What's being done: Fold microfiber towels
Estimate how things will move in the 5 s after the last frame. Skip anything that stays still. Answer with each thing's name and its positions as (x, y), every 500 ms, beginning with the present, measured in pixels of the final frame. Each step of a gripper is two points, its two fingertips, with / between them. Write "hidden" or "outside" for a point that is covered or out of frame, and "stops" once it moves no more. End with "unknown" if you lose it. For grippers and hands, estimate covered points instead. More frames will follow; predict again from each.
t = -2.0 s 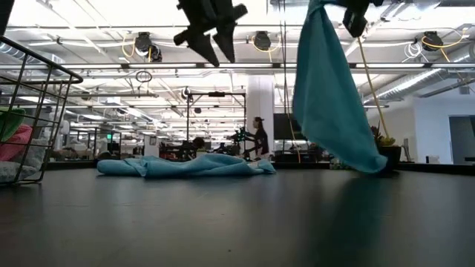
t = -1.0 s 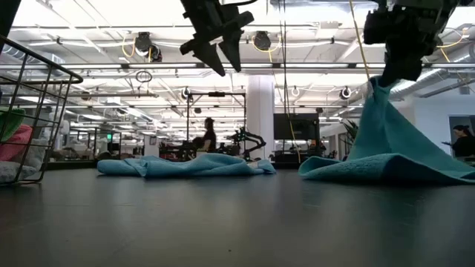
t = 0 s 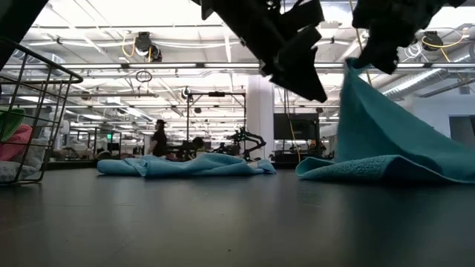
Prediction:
teal microfiber towel: (382, 143) (344, 141) (351, 147) (352, 148) (350, 147) (337, 141) (304, 128) (291, 117) (297, 106) (297, 111) (305, 118)
robot's left gripper: (313, 97)/(323, 98) (315, 118)/(323, 126) (308, 141)/(313, 154) (304, 155)/(307, 170) (305, 157)/(309, 166) (293, 141)/(293, 141) (260, 49)/(260, 49) (247, 48)/(247, 48) (245, 51)/(245, 51) (245, 61)/(245, 61) (247, 78)/(247, 78)
robot's right gripper: (353, 68)/(353, 68) (337, 61)/(337, 61) (366, 90)/(366, 90) (346, 78)/(346, 78) (346, 78)/(346, 78) (347, 80)/(347, 80) (362, 88)/(362, 88) (342, 61)/(342, 61) (344, 54)/(344, 54) (347, 66)/(347, 66) (359, 73)/(359, 73)

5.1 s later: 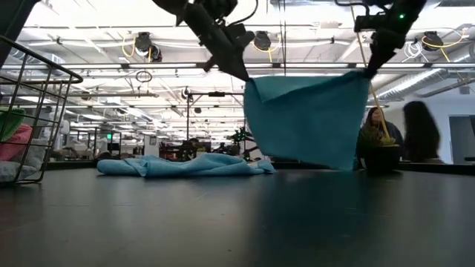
teal microfiber towel: (307, 119) (334, 142) (364, 158) (371, 164) (369, 170) (363, 176) (359, 179) stops
robot's left gripper: (250, 81)/(250, 81) (240, 128)/(240, 128) (251, 136)/(254, 133) (256, 133)/(266, 120) (268, 126)/(268, 125) (279, 178)/(279, 178) (266, 176)/(266, 176) (273, 155)/(274, 155) (264, 153)/(264, 153) (261, 160)/(262, 167) (262, 153)/(265, 163)
robot's right gripper: (364, 76)/(364, 76) (427, 112)/(427, 112) (452, 136)/(452, 139) outside (436, 120)/(436, 121) (406, 118)/(406, 118) (404, 114)/(404, 114) (398, 146)/(398, 146) (395, 156)/(395, 156) (395, 153)/(395, 153) (391, 147)/(391, 147)

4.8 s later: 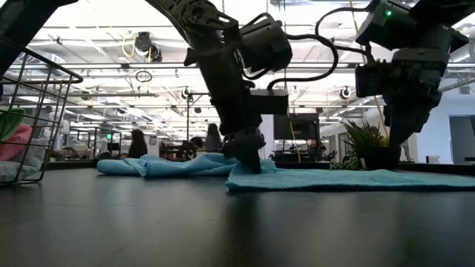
teal microfiber towel: (356, 179) (356, 179) (356, 179) (354, 179) (352, 179) (350, 179) (349, 180) (349, 180) (348, 179) (345, 174) (346, 168)
robot's left gripper: (258, 160)/(259, 170) (266, 150)/(267, 154) (259, 159)/(260, 167) (255, 154)/(258, 165) (256, 158)/(257, 162) (265, 166)/(265, 166) (266, 166)/(266, 166) (266, 165)/(266, 165) (266, 165)/(266, 165) (266, 156)/(266, 156) (268, 146)/(268, 146)
robot's right gripper: (391, 147)/(391, 147) (391, 147)/(391, 147) (393, 146)/(393, 146) (395, 145)/(395, 145) (394, 145)/(394, 145) (393, 146)/(393, 146) (375, 148)/(374, 149) (374, 169)/(374, 168) (368, 176)/(368, 176) (362, 172)/(362, 172) (364, 141)/(364, 141)

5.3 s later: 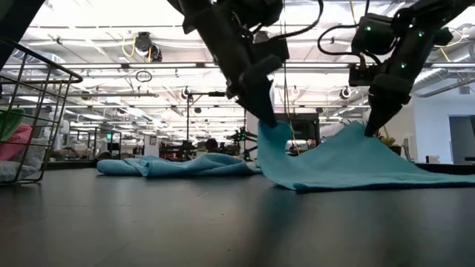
teal microfiber towel: (349, 164) (349, 163) (338, 154) (338, 156) (338, 156) (338, 156) (343, 158) (354, 162) (365, 166) stops
robot's left gripper: (272, 125)/(273, 125) (272, 124)/(272, 124) (272, 124)/(272, 124) (289, 108)/(289, 108) (276, 115)/(276, 115) (266, 125)/(266, 125) (279, 120)/(279, 120) (276, 150)/(277, 149) (281, 137)/(283, 124) (301, 122)/(307, 118) (287, 136)/(288, 135)
robot's right gripper: (366, 135)/(366, 135) (360, 132)/(360, 132) (371, 107)/(371, 107) (386, 129)/(386, 129) (368, 124)/(368, 124) (376, 127)/(376, 127) (410, 127)/(410, 127) (466, 145)/(465, 145) outside (453, 140)/(450, 141) (441, 142)/(441, 142)

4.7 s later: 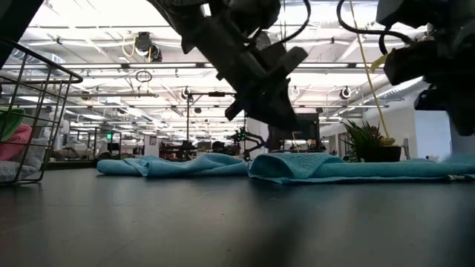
teal microfiber towel: (367, 168) (364, 168) (362, 168) (362, 168) (362, 168) (362, 168) (362, 168) (362, 167) (363, 167) (372, 165) (386, 163)
robot's left gripper: (293, 128)/(298, 126) (287, 136)/(287, 135) stops
robot's right gripper: (469, 134)/(469, 134) (438, 151)/(438, 151) (442, 166)/(442, 166) (423, 158)/(423, 158) (428, 165)/(428, 165) (417, 163)/(417, 163) (433, 166)/(433, 166) outside (459, 157)/(459, 157) outside outside

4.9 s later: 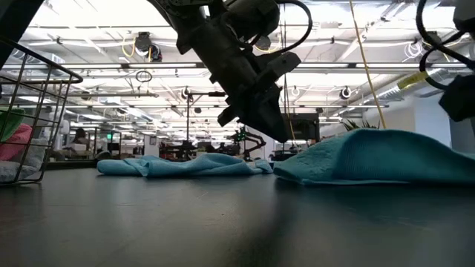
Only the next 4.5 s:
teal microfiber towel: (387, 161) (380, 172) (380, 172) (379, 172) (370, 171) (367, 171) stops
robot's left gripper: (285, 139)/(286, 138) (285, 139)/(286, 138) (286, 138)/(287, 137) (286, 138)/(288, 137) (286, 138)/(288, 137) (288, 145)/(289, 144) (279, 171)/(281, 171) (277, 166)/(278, 166) (283, 168)/(285, 167) (269, 182)/(271, 181)
robot's right gripper: outside outside outside (438, 157)/(438, 157) (421, 179)/(421, 179) (362, 153)/(362, 153) (354, 125)/(354, 125) (371, 154)/(371, 154) (371, 179)/(371, 179) (368, 177)/(368, 177)

